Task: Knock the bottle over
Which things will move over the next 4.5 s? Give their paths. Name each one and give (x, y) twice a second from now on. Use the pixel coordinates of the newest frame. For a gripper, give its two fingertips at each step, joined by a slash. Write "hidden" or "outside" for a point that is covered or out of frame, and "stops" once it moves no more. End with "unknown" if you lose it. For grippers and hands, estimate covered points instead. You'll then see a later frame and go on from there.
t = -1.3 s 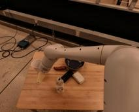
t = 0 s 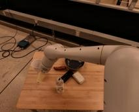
clear plastic bottle: (60, 85) (60, 85) (60, 85) (60, 85) (60, 85) (60, 85) (60, 85) (60, 85) (60, 84) (60, 81)
robot's right gripper: (37, 84)/(40, 70) (37, 84)/(40, 70) (37, 84)/(40, 70) (38, 85)/(40, 70) (40, 86)/(42, 71) (44, 88)/(46, 72) (50, 87)/(53, 72) (56, 89)/(59, 73) (60, 85)/(63, 70) (61, 77)/(65, 64)

